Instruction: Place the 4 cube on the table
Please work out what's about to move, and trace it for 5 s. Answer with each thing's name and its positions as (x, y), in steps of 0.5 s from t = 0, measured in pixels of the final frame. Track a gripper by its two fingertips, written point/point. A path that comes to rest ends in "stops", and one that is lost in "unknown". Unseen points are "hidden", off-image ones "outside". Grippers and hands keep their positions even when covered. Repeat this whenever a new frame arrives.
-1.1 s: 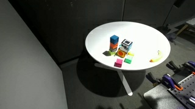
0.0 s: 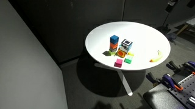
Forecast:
gripper: (190, 7)/(169, 12) (170, 16)/(154, 19) (154, 22)/(143, 25) (144, 23)/(136, 26) (141, 22)/(133, 26) (139, 26)/(131, 29) (135, 29)/(127, 33) (134, 31)/(127, 35) (134, 32)/(127, 35) (131, 34)/(124, 37) (131, 36)/(124, 40)

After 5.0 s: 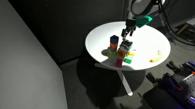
black, white and blue patterned cube: (126, 46) (126, 46) (126, 46) (126, 46) (126, 46) (127, 45) (132, 42) (136, 42) (139, 43) (142, 45) (143, 46)
gripper: (131, 36)/(124, 40) (131, 38)/(125, 42) (131, 39)/(125, 44) (131, 41)/(125, 46) (130, 45)/(127, 48) (130, 43)/(128, 45) (134, 40)/(133, 41) (141, 41)/(139, 42) (143, 43)/(142, 43) (145, 45)/(143, 45) (147, 45)/(144, 46)

